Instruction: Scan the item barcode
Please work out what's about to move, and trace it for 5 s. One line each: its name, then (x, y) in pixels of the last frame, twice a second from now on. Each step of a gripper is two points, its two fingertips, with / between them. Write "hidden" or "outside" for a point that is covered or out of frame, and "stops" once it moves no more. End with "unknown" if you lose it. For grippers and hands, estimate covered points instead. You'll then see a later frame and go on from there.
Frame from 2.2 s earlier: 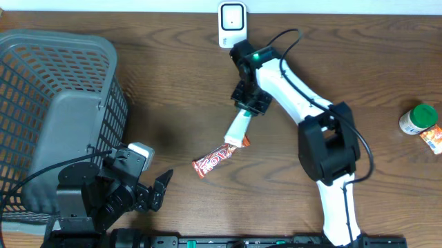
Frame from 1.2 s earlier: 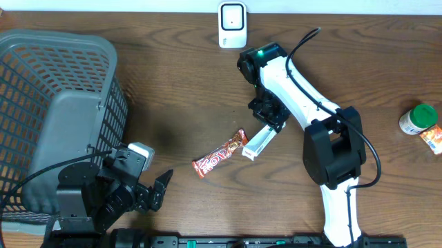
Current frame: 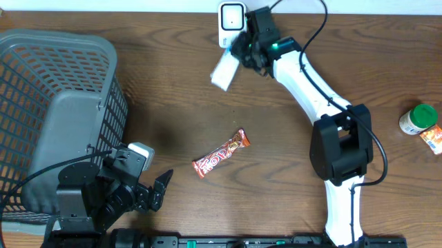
white and green box: (227, 68) (219, 10) (246, 13) (241, 12) (234, 21) (237, 57) (238, 66) stops
robot's right gripper: (233, 43)/(237, 47) outside (261, 1)/(262, 7) outside/(257, 5) (251, 3)/(251, 5) (272, 7)/(281, 18) (247, 55)/(264, 70) (237, 69)/(244, 76) (241, 68)/(246, 72) (241, 69)/(241, 69) (257, 75)/(257, 75)

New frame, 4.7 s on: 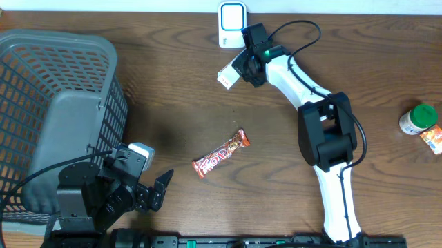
white and green box: (235, 69) (235, 68) (235, 68) (235, 68) (244, 74) (256, 81) (260, 84) (260, 84) (263, 85) (273, 91) (330, 89)
robot's right gripper: (243, 72)/(243, 72) (260, 63)/(264, 67) (242, 46)/(261, 63) (230, 47)/(232, 49) (228, 62)/(228, 62) (244, 80)/(244, 80) (234, 65)/(265, 74) (249, 77)/(279, 74) (248, 86)/(266, 83) (262, 91)/(271, 90) (334, 80)/(345, 83)

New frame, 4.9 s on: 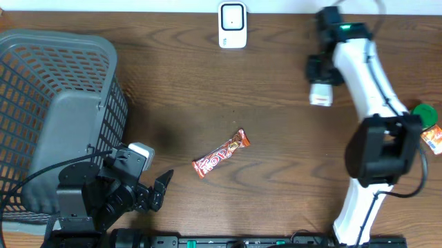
white and green box: (322, 85) (362, 104) (383, 114) hidden hidden hidden (387, 114) stops
red candy bar: (221, 153) (221, 153) (221, 153) (221, 153) (221, 153) (221, 153) (221, 153) (218, 156) (234, 145) (304, 123) (315, 135)
white jar with green lid: (418, 119) (418, 119) (426, 122) (431, 124) stops
robot's right gripper: (318, 80)/(330, 82) (369, 95)/(381, 101) (378, 109)/(404, 128) (344, 70)/(373, 86) (252, 107)/(280, 109) (236, 134)/(254, 129) (235, 146)/(247, 139) (239, 146)/(239, 146) (252, 141)/(252, 141) (304, 117)/(304, 117) (281, 125)/(291, 122)

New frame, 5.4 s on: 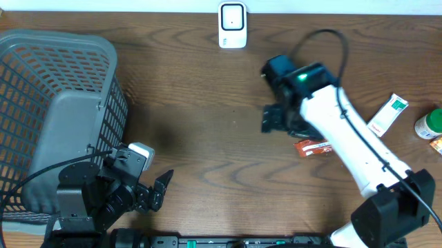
red candy bar: (325, 145) (325, 145) (325, 146) (320, 144) (291, 131) (259, 138) (251, 148) (251, 148) (251, 148) (247, 151) (250, 154)
robot's right gripper: (273, 130)/(309, 137) (309, 131)/(329, 151) (303, 140)/(320, 168) (302, 149)/(305, 154) (276, 144)/(276, 144) (245, 175)/(258, 174) (238, 158)/(270, 157) (250, 151)/(276, 153) (245, 160)/(268, 159) (246, 162)/(250, 162) (250, 167)/(250, 167)

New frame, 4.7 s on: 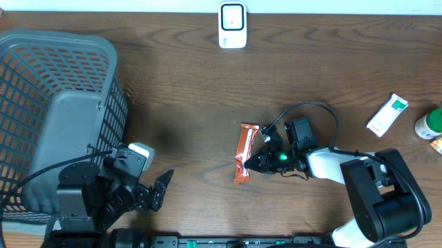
red candy bar: (245, 153) (247, 156) (226, 164) (214, 174) (214, 174) (214, 174) (214, 174) (213, 175) (213, 171) (213, 165) (221, 146)
robot's right gripper: (248, 167)/(248, 167) (253, 158)/(253, 158) (258, 169)/(265, 165) (247, 178)/(268, 171) (228, 183)/(253, 167) (217, 189)/(238, 169) (218, 201)/(236, 179) (219, 190)/(223, 184) (223, 188)/(223, 188) (215, 176)/(215, 176) (223, 148)/(223, 148)

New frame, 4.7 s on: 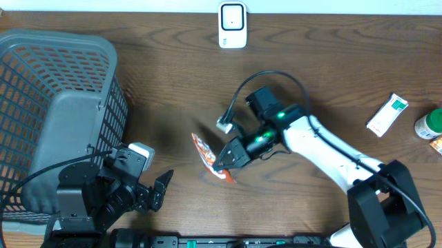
red candy bar: (212, 158) (225, 139) (239, 120) (240, 83) (241, 47) (243, 34) (254, 40) (320, 57) (385, 73) hidden (421, 114)
robot's right gripper: (215, 167)/(215, 167) (229, 140)/(229, 140) (242, 126)/(242, 126) (244, 119)/(244, 119) (240, 58)/(240, 58) (237, 42)/(237, 42) (245, 47)/(245, 47) (303, 59)/(303, 59) (394, 79)/(394, 79) (407, 94)/(436, 114) outside

